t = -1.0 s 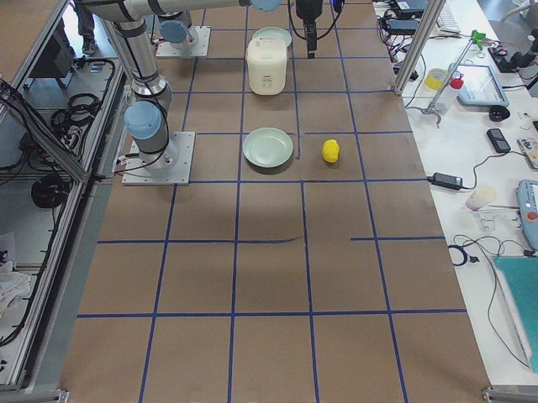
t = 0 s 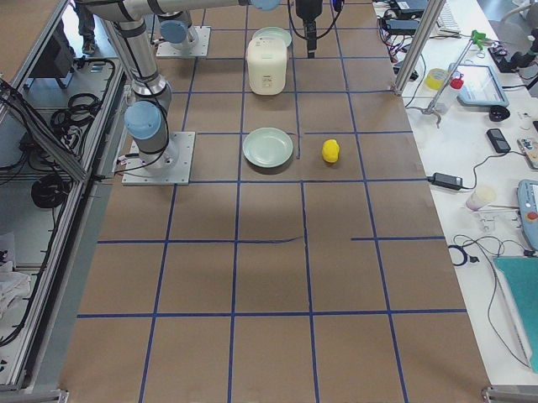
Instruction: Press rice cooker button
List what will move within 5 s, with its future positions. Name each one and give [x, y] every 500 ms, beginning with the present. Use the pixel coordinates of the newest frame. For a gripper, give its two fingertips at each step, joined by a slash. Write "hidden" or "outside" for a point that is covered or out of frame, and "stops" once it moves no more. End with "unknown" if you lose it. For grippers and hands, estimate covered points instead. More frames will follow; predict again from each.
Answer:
black robot gripper: [311, 58]/[311, 56] [311, 57]/[311, 55] [312, 56]/[312, 55] [304, 49]/[304, 47] [295, 42]/[295, 40] [286, 38]/[286, 37] [276, 47]/[276, 45] [269, 54]/[269, 52] [267, 56]/[267, 54] [266, 58]/[266, 56] [269, 52]/[269, 51]

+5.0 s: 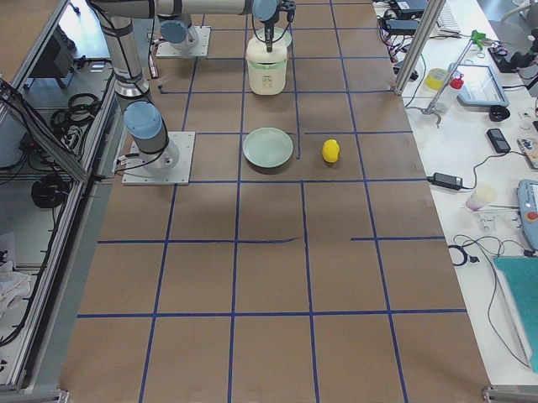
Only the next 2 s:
white rice cooker: [266, 65] [266, 57] [266, 53] stops
black robot gripper: [269, 52]/[269, 50] [279, 47]/[279, 45] [289, 47]/[289, 45] [299, 52]/[299, 50] [309, 57]/[309, 55]

